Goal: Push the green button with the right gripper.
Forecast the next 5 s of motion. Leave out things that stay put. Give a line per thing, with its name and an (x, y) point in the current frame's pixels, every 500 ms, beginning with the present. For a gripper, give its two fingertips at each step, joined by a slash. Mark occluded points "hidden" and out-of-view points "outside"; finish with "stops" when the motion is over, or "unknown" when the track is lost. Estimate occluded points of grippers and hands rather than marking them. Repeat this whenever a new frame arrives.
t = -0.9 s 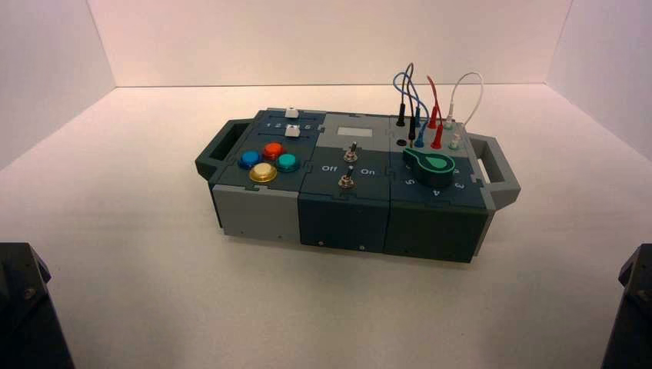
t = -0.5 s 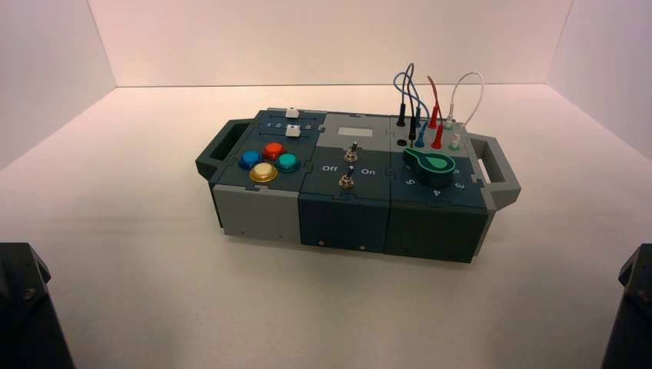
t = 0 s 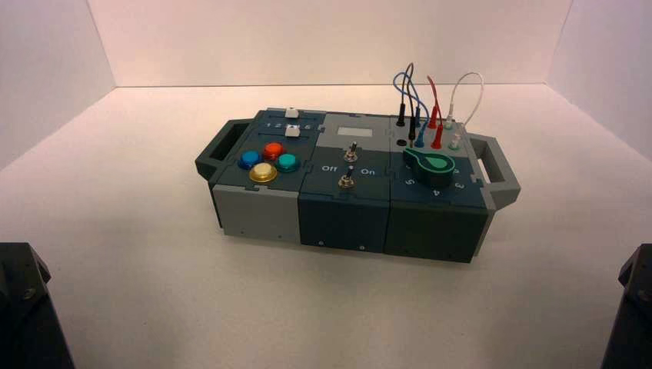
robot's left gripper: outside outside outside (154, 31)/(154, 31) (155, 38)/(155, 38) (168, 47)/(168, 47) (170, 51)/(170, 51) (170, 51)/(170, 51) (166, 50)/(167, 50) (164, 45)/(164, 45) (164, 45)/(164, 45)
robot's right gripper: outside outside (413, 23)/(413, 23) (363, 50)/(364, 50) (311, 105)/(311, 105) (300, 135)/(300, 135) (288, 138)/(288, 138) (279, 147)/(279, 147) (285, 151)/(285, 151) (282, 155)/(282, 155) (304, 142)/(305, 142)

